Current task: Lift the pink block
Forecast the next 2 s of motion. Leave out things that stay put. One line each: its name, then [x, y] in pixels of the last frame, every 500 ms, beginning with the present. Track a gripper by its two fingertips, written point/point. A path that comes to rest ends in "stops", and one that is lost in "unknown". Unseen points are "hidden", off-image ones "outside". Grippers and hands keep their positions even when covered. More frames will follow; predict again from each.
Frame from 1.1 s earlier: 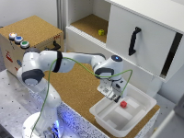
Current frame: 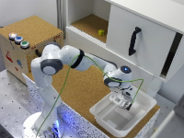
gripper: [127, 103]/[118, 97] [130, 104]/[121, 98] [129, 104]/[119, 98] [129, 103]/[119, 97] [126, 102]/[122, 100]

